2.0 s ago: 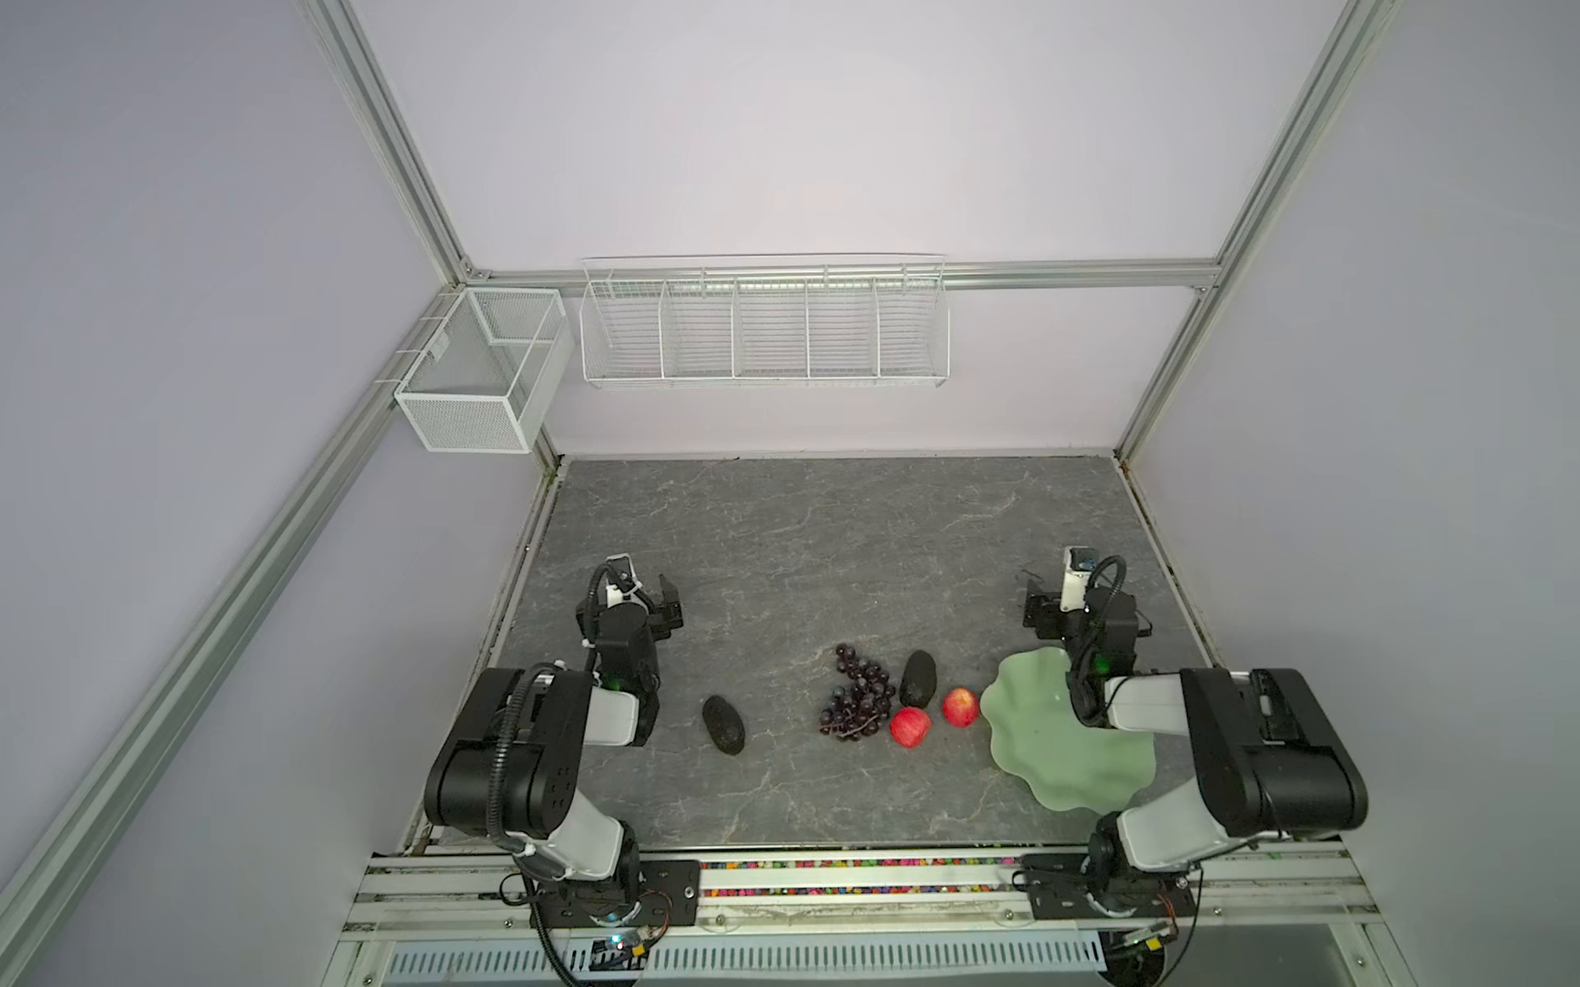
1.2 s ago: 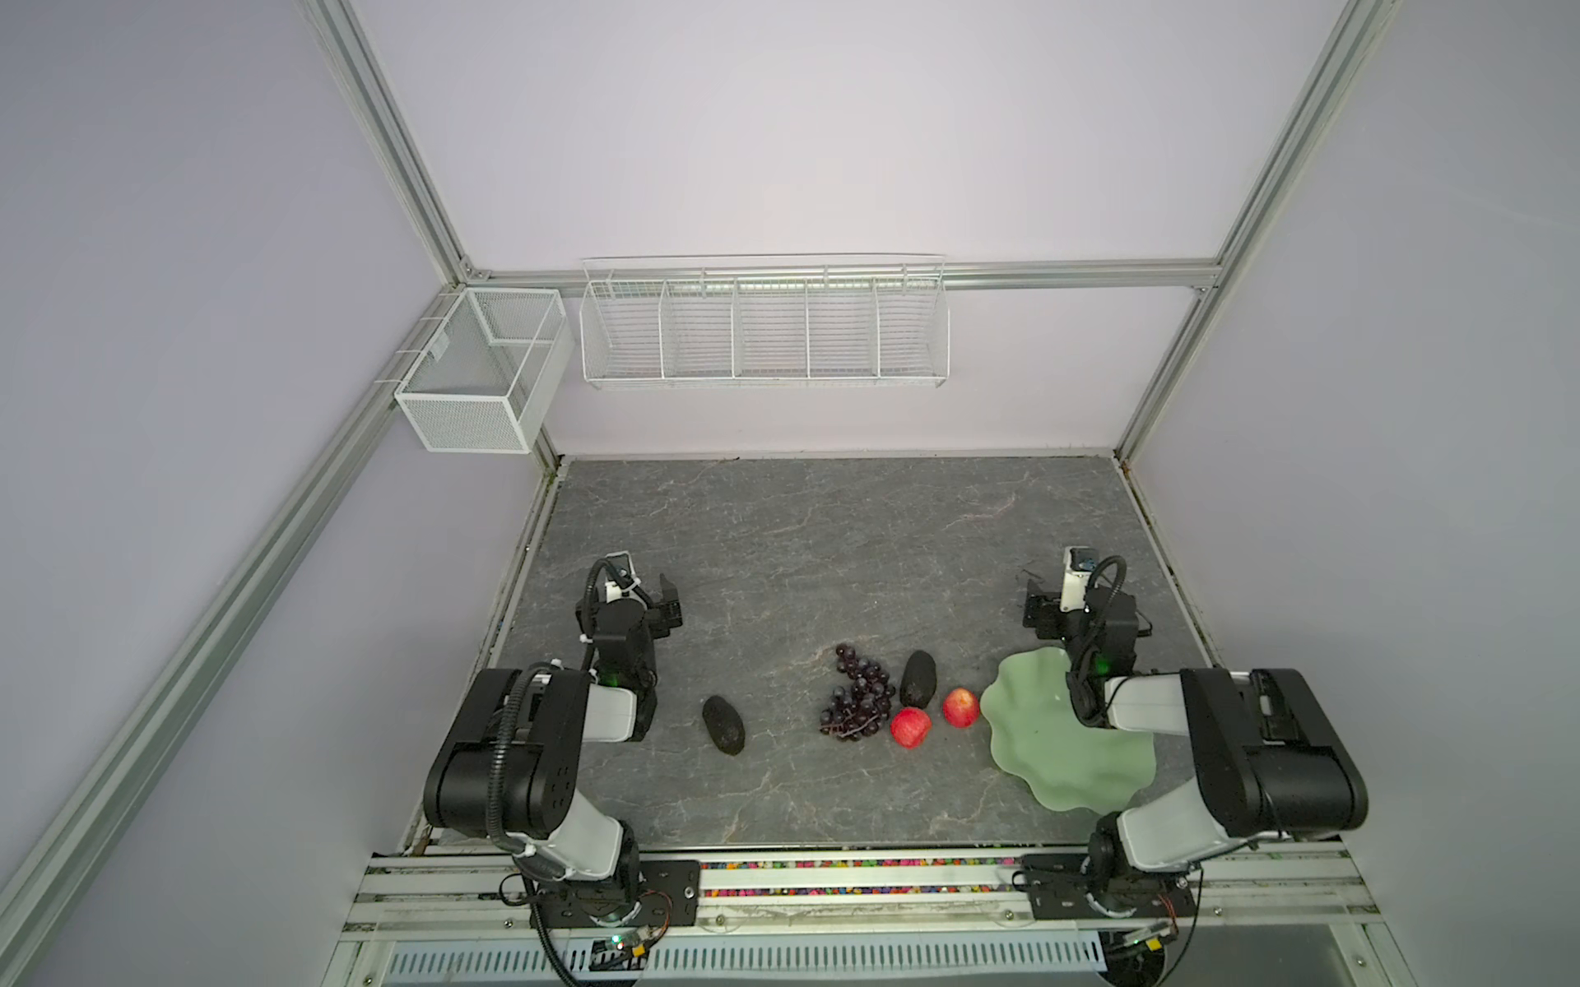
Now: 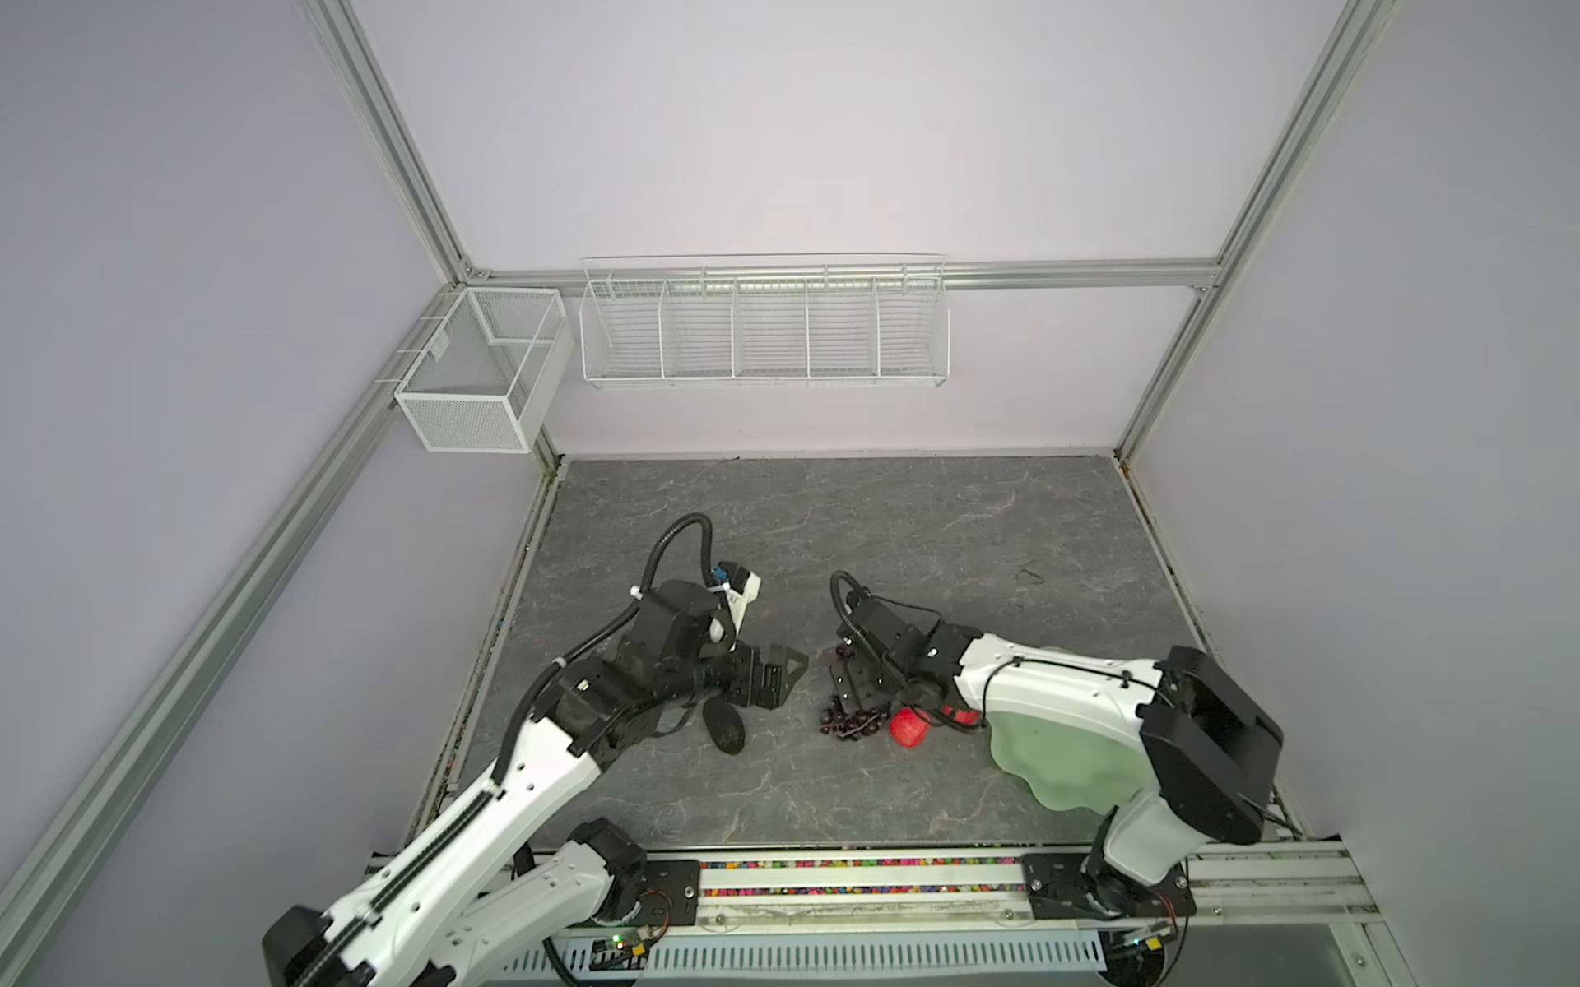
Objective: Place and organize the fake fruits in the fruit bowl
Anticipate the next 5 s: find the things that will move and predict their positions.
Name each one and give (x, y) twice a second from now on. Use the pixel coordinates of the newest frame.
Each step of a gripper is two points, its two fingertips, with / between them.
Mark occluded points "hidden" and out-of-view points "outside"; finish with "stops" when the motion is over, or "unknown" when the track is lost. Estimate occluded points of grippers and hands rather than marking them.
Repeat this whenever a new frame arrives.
bunch of dark purple grapes: (857, 696) (857, 696) (852, 698) (851, 679) (878, 648) (1020, 681) (1058, 723) (1050, 724) (1057, 731) stops
left gripper: (780, 644)/(810, 661) (748, 676)/(785, 683) (741, 674)/(778, 679) (742, 666)/(779, 671) (757, 656)/(795, 662) (827, 651)/(869, 669) (859, 652)/(904, 674) (862, 657)/(906, 679) (861, 662)/(903, 684) (856, 667)/(898, 689) (834, 674)/(869, 693)
right gripper: (837, 701)/(842, 649) (822, 708)/(829, 654) (826, 692)/(832, 658) (828, 663)/(837, 642) (854, 628)/(867, 614) (1000, 659)/(1020, 649) (1038, 700)/(1058, 693) (1027, 698)/(1050, 691) (1025, 697)/(1059, 687) (1029, 686)/(1079, 676) (964, 664)/(1015, 645)

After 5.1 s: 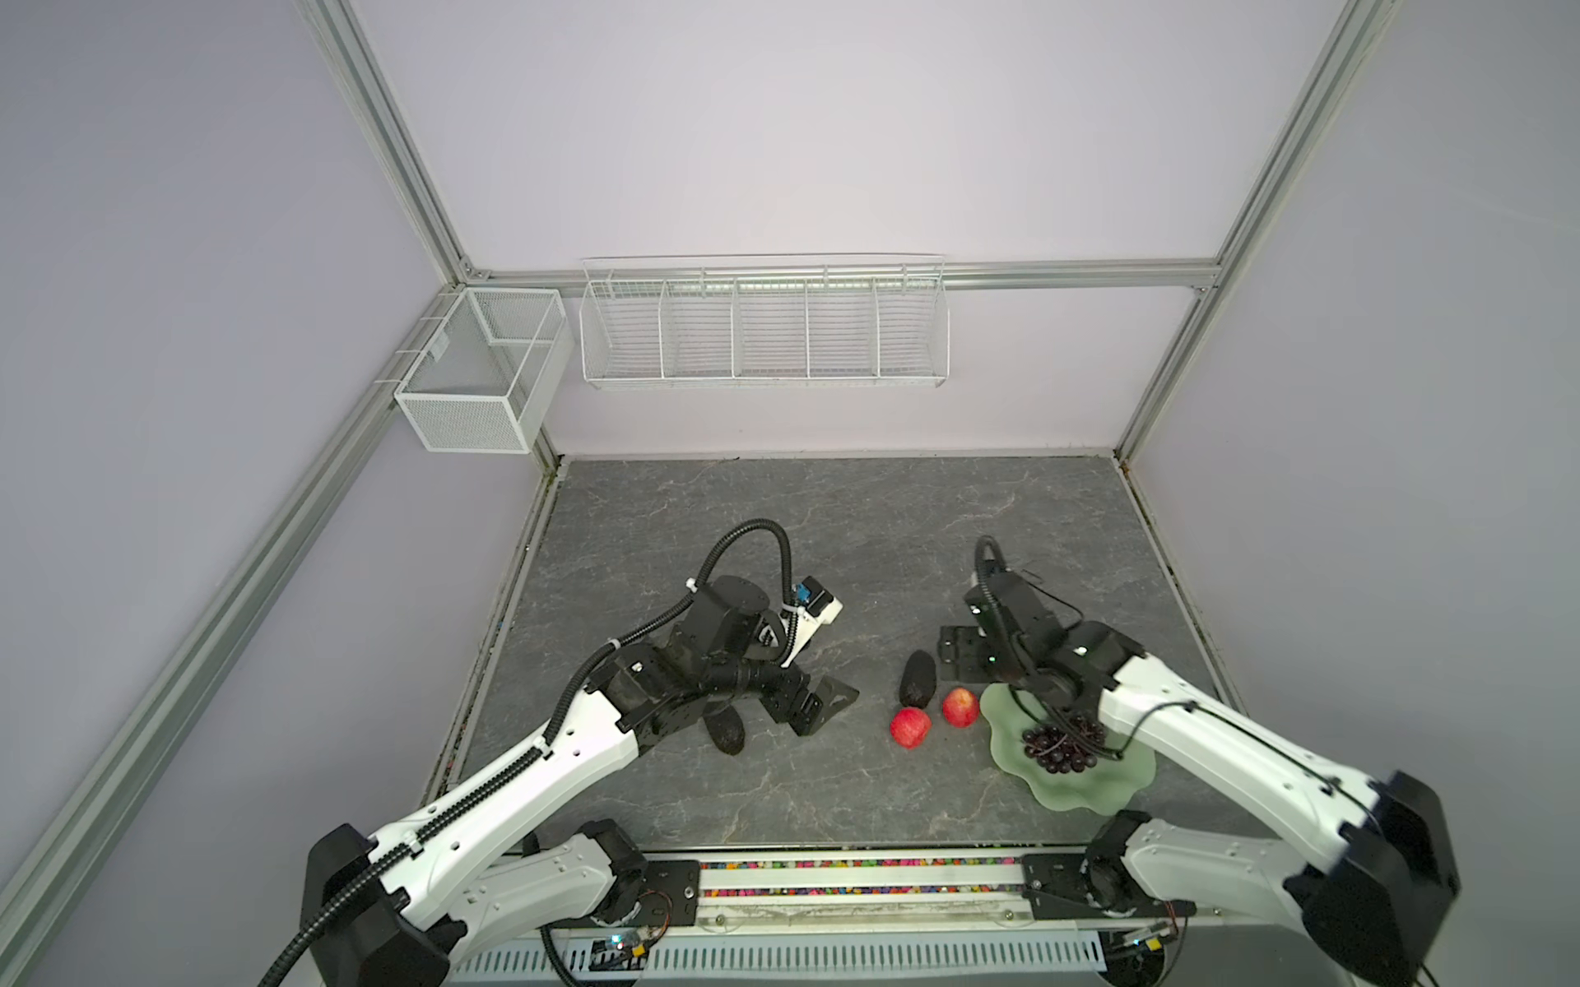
dark avocado: (918, 679) (918, 679) (918, 679) (914, 678) (917, 666) (969, 650) (1021, 698) stops
left gripper: (827, 676)/(859, 693) (818, 679)/(851, 691) (812, 681)/(844, 691) (812, 681)/(844, 691) (813, 681)/(846, 691) (824, 680)/(860, 695) (846, 677)/(887, 700) (852, 676)/(894, 698) (852, 676)/(894, 698) (846, 675)/(887, 696) (808, 671)/(846, 683)
right gripper: (941, 656)/(990, 634) (889, 667)/(938, 645) (887, 677)/(936, 657) (893, 682)/(934, 671) (897, 669)/(937, 661) (950, 655)/(989, 645) (1001, 700)/(1041, 693) (1000, 703)/(1039, 697) (995, 698)/(1035, 693) (984, 694)/(1030, 684) (920, 676)/(952, 641)

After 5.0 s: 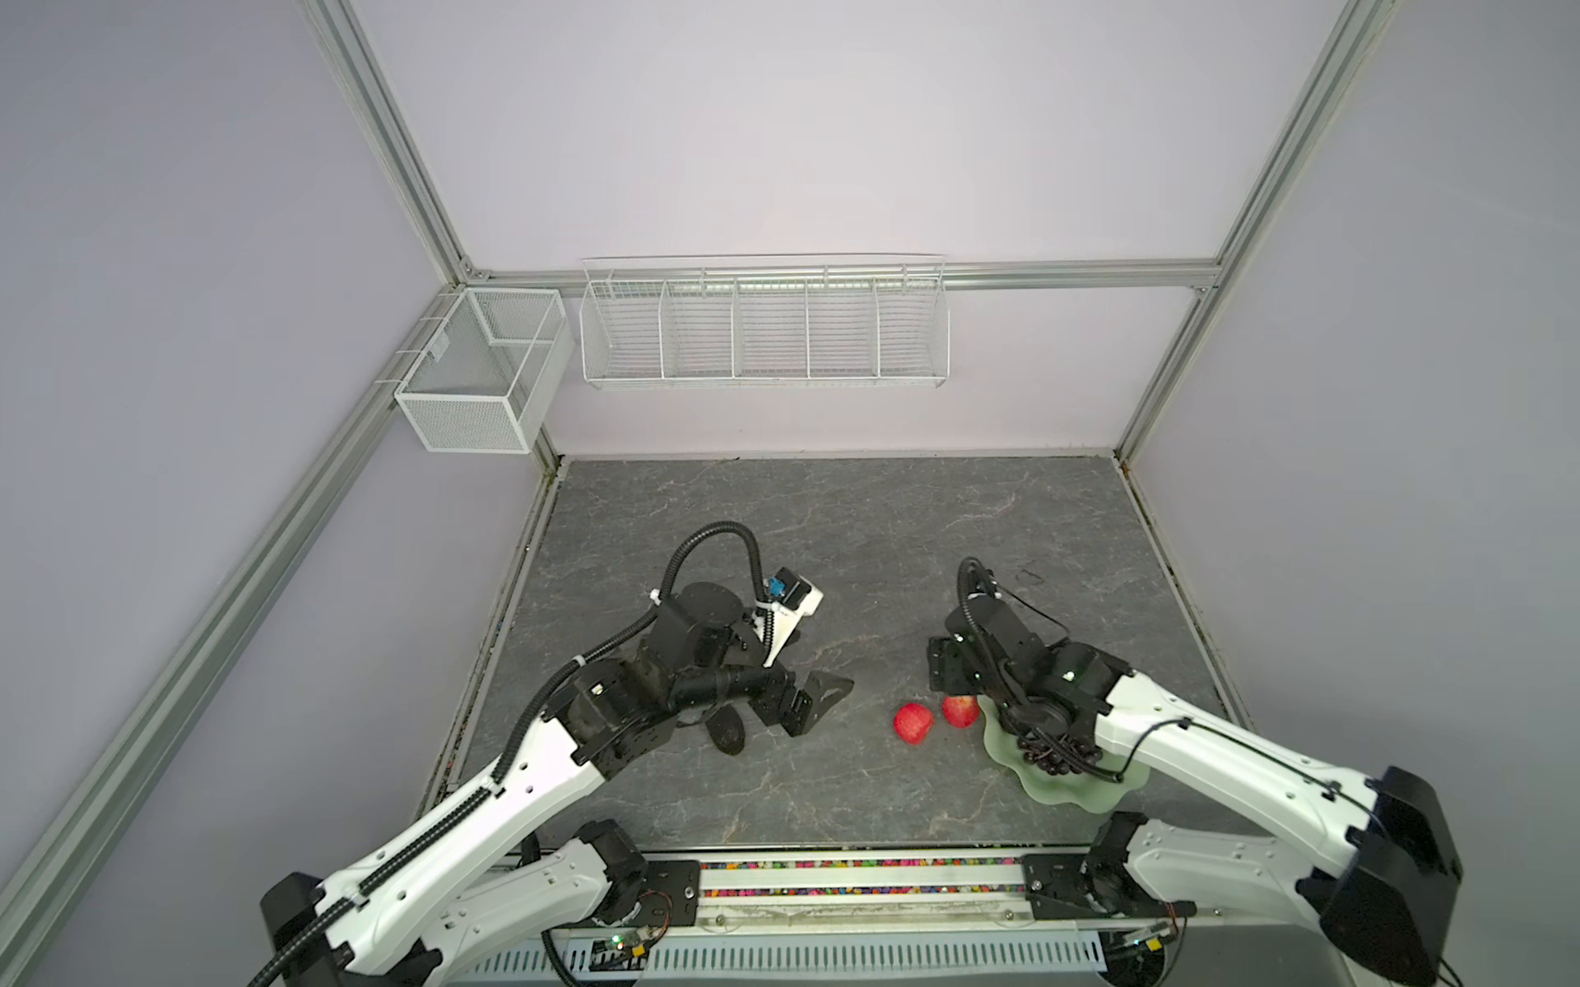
dark avocado: (723, 723) (723, 723) (723, 723) (726, 730) (761, 713) (879, 655) hidden hidden (1055, 691) stops
left gripper: (817, 671)/(854, 683) (684, 669)/(728, 673) (649, 683)/(691, 688) (649, 683)/(691, 688) (656, 677)/(698, 680) (791, 644)/(823, 657) (862, 631)/(895, 652) (881, 629)/(916, 654) (881, 629)/(916, 654) (880, 631)/(914, 655) (868, 648)/(898, 672)
right gripper: (931, 674)/(965, 639) (770, 715)/(765, 670) (708, 748)/(699, 701) (723, 755)/(708, 708) (760, 738)/(743, 691) (872, 682)/(866, 626) (982, 683)/(1005, 647) (1036, 693)/(1076, 681) (1034, 693)/(1075, 681) (1031, 691)/(1079, 678) (1010, 691)/(1047, 666)

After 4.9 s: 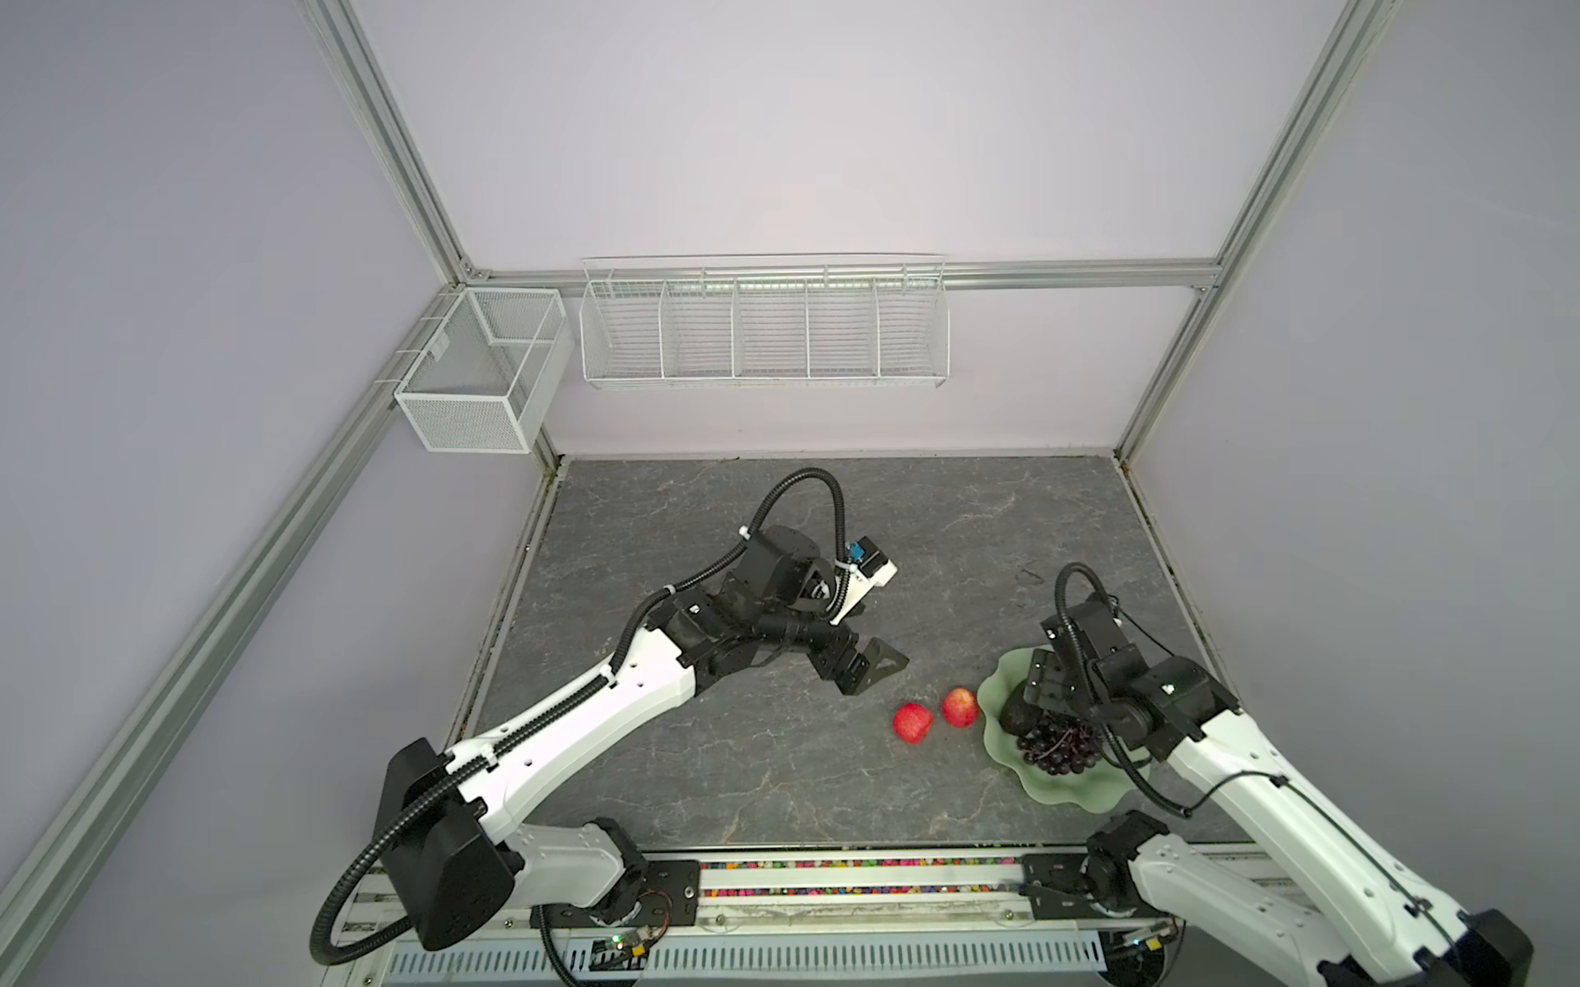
red apple: (913, 723) (913, 723) (913, 723) hidden hidden hidden hidden hidden (1045, 770) stops
left gripper: (876, 637)/(908, 661) (832, 696)/(857, 715) (815, 698)/(842, 716) (815, 698)/(842, 716) (815, 698)/(842, 716) (836, 700)/(872, 726) (863, 725)/(900, 758) (862, 725)/(898, 756) (854, 726)/(890, 751) (836, 728)/(875, 746) (791, 751)/(837, 757)
right gripper: (1030, 683)/(1079, 664) (931, 720)/(919, 676) (904, 740)/(896, 693) (901, 742)/(894, 702) (914, 732)/(904, 690) (1001, 750)/(1000, 710) (1027, 770)/(1030, 730) (1029, 777)/(1034, 736) (1010, 769)/(1013, 723) (956, 737)/(943, 686) (907, 714)/(949, 722)

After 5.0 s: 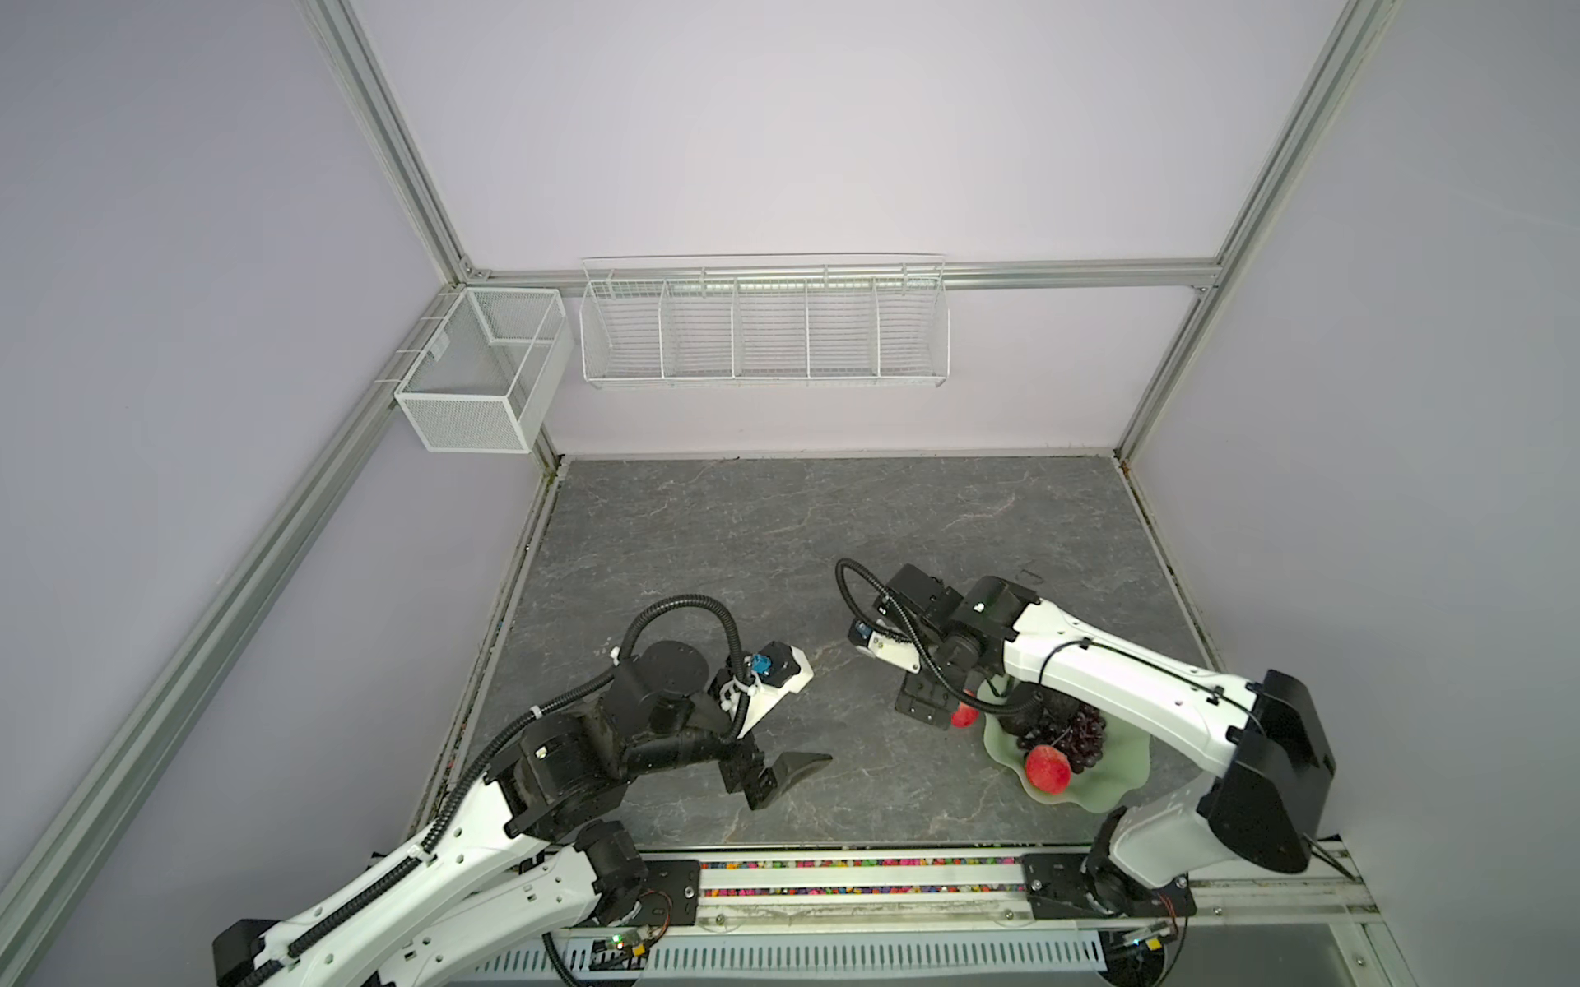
red and yellow apple: (960, 706) hidden hidden (960, 701) hidden hidden hidden hidden (1113, 688) (1101, 681) (1099, 679)
left gripper: (787, 753)/(834, 758) (783, 757)/(830, 762) (787, 755)/(834, 760) (787, 753)/(834, 758) (787, 753)/(834, 758) (789, 752)/(836, 757) (813, 741)/(855, 748) (820, 745)/(864, 757) (825, 740)/(866, 755) (817, 731)/(860, 745) (695, 585)/(759, 593)
right gripper: (904, 713)/(951, 725) (937, 739)/(984, 737) (930, 731)/(977, 728) (924, 718)/(971, 716) (930, 719)/(975, 717) (926, 695)/(972, 698) (1032, 690)/(1076, 697) (1107, 707)/(1145, 719) (1088, 689)/(1133, 690) (1077, 652)/(1124, 676) (1057, 593)/(1141, 602)

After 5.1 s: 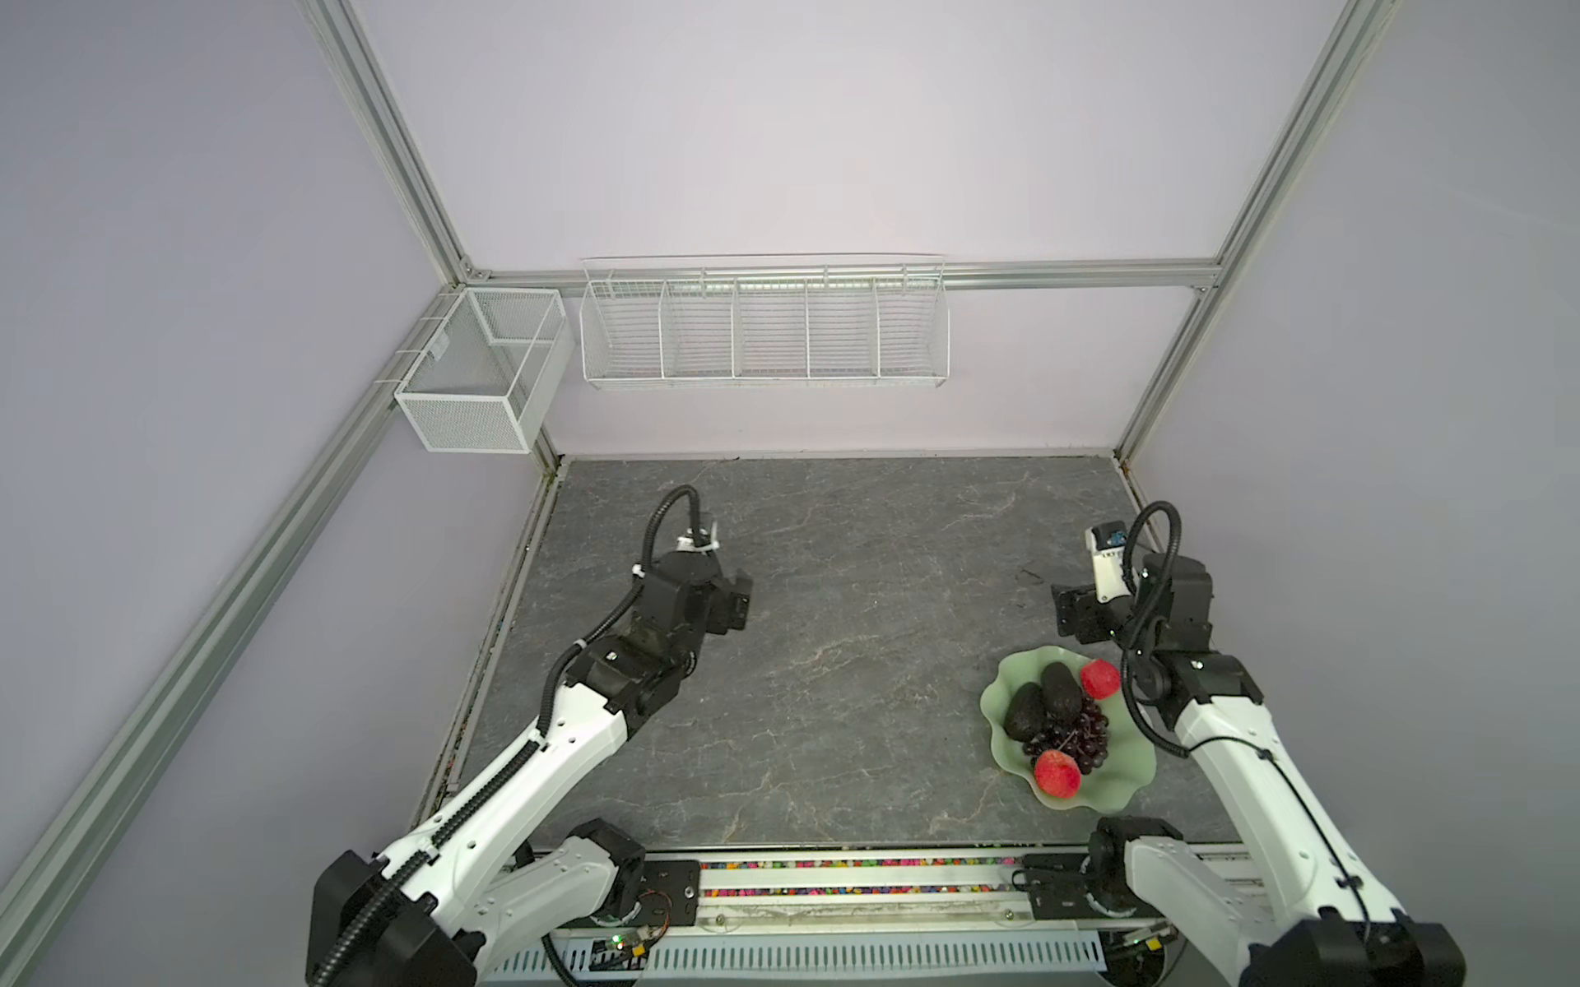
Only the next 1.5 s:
left gripper: (679, 565)/(746, 572) (600, 607)/(689, 600) (589, 596)/(669, 582) (580, 587)/(652, 568)
right gripper: (1054, 585)/(1143, 592) (1052, 607)/(1143, 617) (1034, 589)/(1123, 597) (1020, 572)/(1106, 580)

